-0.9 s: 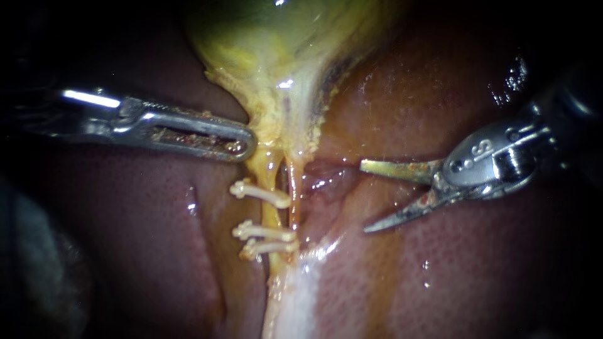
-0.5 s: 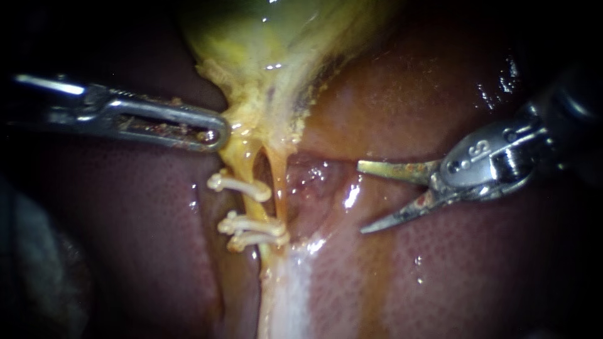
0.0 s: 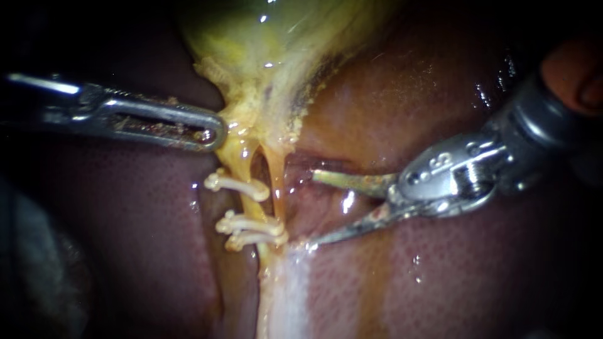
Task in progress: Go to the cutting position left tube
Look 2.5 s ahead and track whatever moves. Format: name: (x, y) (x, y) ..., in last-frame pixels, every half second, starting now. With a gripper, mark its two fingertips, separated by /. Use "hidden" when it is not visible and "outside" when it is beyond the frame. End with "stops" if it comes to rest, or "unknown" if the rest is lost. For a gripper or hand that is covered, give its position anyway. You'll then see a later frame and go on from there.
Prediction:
yellowish tube with white clips: (253, 208) (252, 207) (253, 208) (253, 208) (243, 208) (233, 207)
right gripper: (313, 175)/(308, 245) (260, 200)/(255, 261) (256, 196)/(242, 251) (253, 193)/(229, 242) (232, 192)/(202, 237) (211, 191)/(176, 233)

